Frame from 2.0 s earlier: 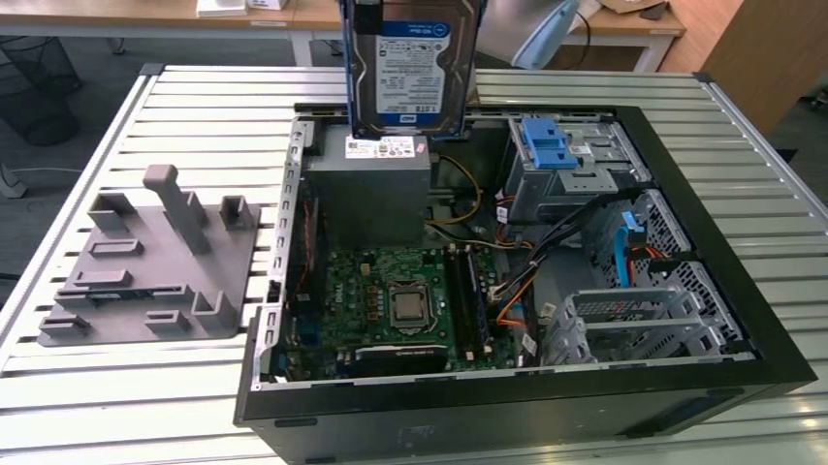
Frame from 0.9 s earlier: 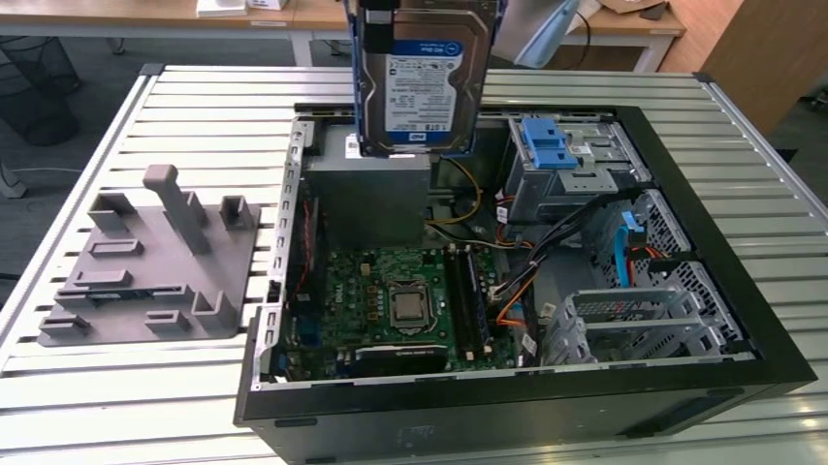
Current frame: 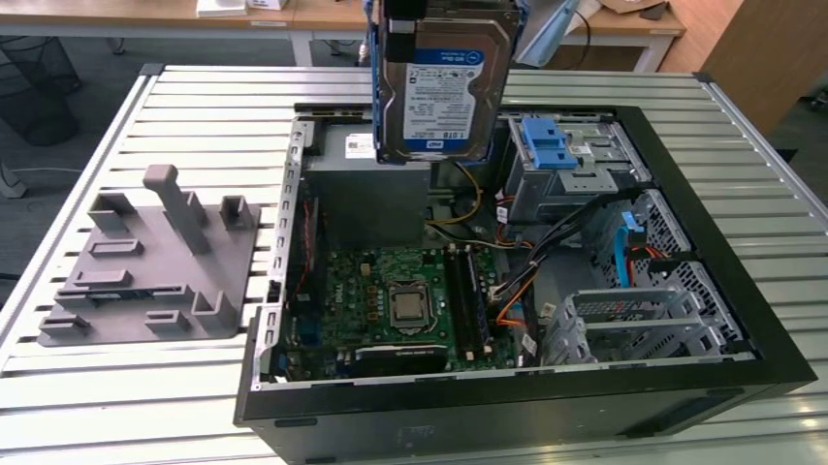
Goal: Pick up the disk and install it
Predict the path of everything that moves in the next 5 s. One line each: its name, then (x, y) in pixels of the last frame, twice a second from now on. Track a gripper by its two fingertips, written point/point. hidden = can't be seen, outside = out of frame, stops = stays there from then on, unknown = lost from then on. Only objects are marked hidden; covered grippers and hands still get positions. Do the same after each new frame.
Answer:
hard disk in blue caddy: (441, 83) (447, 91) (453, 96) (459, 97) (459, 97) (459, 97) (459, 98) (460, 102) (462, 110) (464, 119) (467, 127)
gripper: (398, 43)/(399, 62) (399, 52)/(400, 72) (411, 57)/(412, 77) (413, 57)/(415, 77) (413, 57)/(415, 77) (413, 57)/(415, 77) (413, 58)/(415, 78) (414, 62)/(416, 83) (415, 70)/(417, 91) (416, 76)/(418, 99) (417, 84)/(419, 108)

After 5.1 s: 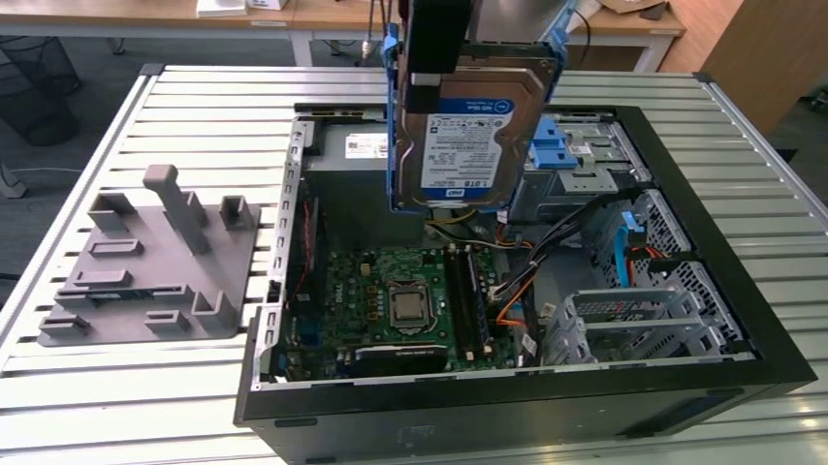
hard disk in blue caddy: (467, 129) (470, 137) (478, 144) (489, 149) (502, 161) (514, 175) (520, 191) (524, 198) (525, 198) (544, 199) (567, 201)
gripper: (417, 86)/(419, 110) (419, 96)/(421, 121) (421, 103)/(423, 129) (441, 106)/(444, 132) (456, 112)/(461, 138) (460, 132)/(465, 160) (464, 151)/(469, 181) (468, 153)/(474, 184) (469, 153)/(474, 184) (489, 153)/(496, 184) (512, 157)/(521, 188)

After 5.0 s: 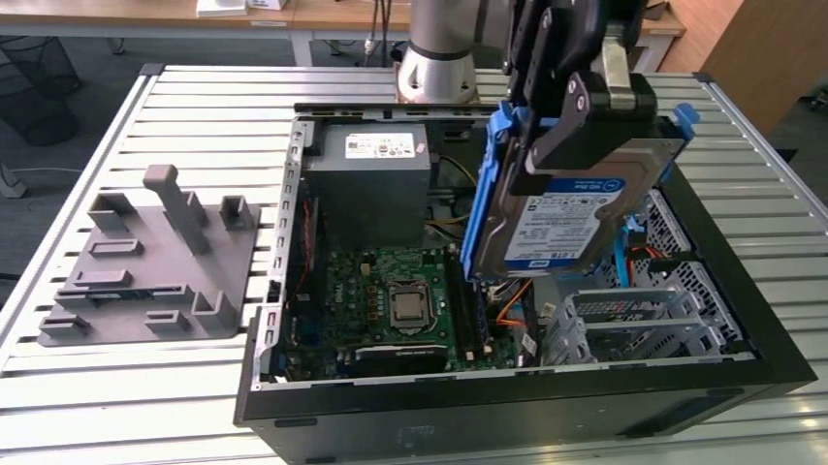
hard disk in blue caddy: (567, 201) (581, 210) (596, 218) (611, 226) (625, 234) (635, 238) (640, 238) (645, 239) (651, 239) (657, 241) (664, 242)
gripper: (512, 157)/(521, 188) (521, 171)/(530, 203) (536, 178)/(546, 211) (542, 184)/(553, 217) (574, 192)/(587, 226) (590, 193)/(604, 227) (591, 194)/(605, 227) (600, 194)/(614, 228) (603, 195)/(618, 228) (612, 197)/(627, 230) (617, 200)/(632, 233)

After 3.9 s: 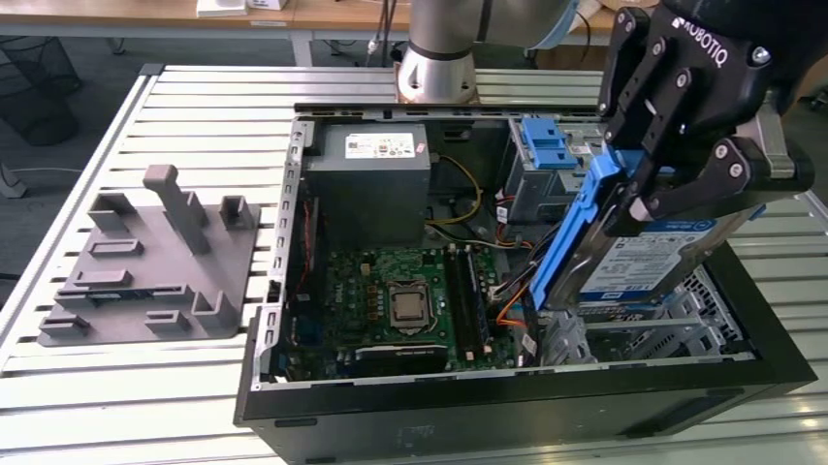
hard disk in blue caddy: (649, 239) (656, 240) (662, 242) (669, 243) (675, 245) (679, 246) (681, 247) (684, 249) (689, 250) stops
gripper: (602, 195)/(616, 228) (610, 197)/(625, 230) (616, 199)/(631, 232) (625, 201)/(641, 234) (634, 203)/(650, 236) (637, 204)/(653, 237) (638, 204)/(654, 237) (642, 205)/(658, 238) (649, 207)/(665, 240) stops

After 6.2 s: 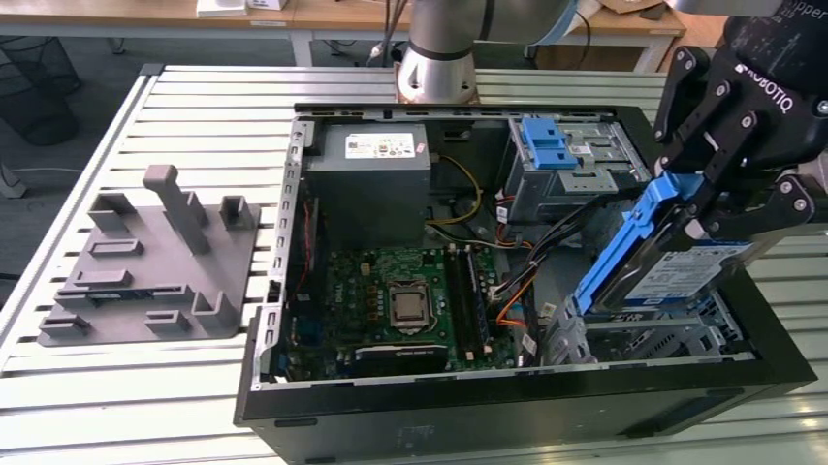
hard disk in blue caddy: (691, 254) (688, 258) (684, 261) (681, 264) (677, 268) (670, 274) (663, 282) (656, 290) (632, 315) (618, 329) (618, 329)
gripper: (653, 211)/(669, 243) (651, 214)/(667, 246) (649, 218)/(664, 250) (646, 223)/(661, 254) (641, 230)/(655, 261) (635, 237)/(649, 268) (630, 245)/(643, 275) (630, 245)/(643, 276) (629, 241)/(645, 279) (628, 242)/(644, 280) (628, 248)/(641, 278)

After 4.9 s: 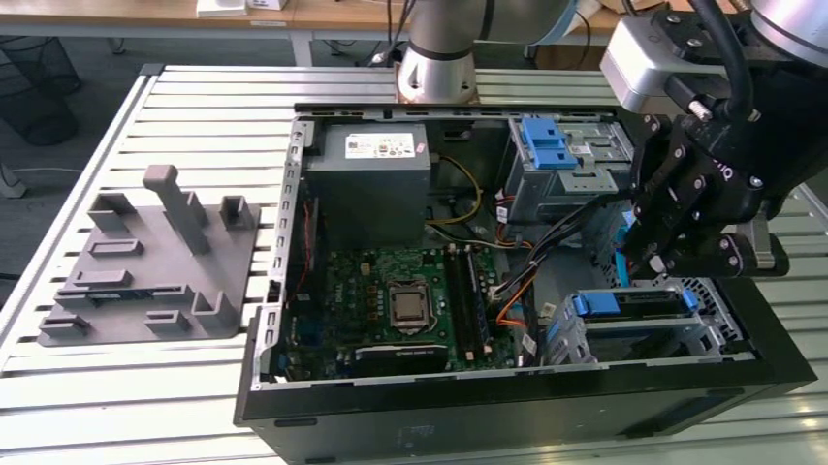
gripper: (628, 246)/(642, 279) (631, 259)/(636, 269) (633, 264)/(633, 265) (632, 265)/(633, 265) (632, 265)/(633, 265) (634, 265)/(634, 265) (646, 264)/(646, 265) (654, 265)/(654, 265) (657, 265)/(657, 266) (665, 266)/(665, 266) (672, 263)/(672, 264)

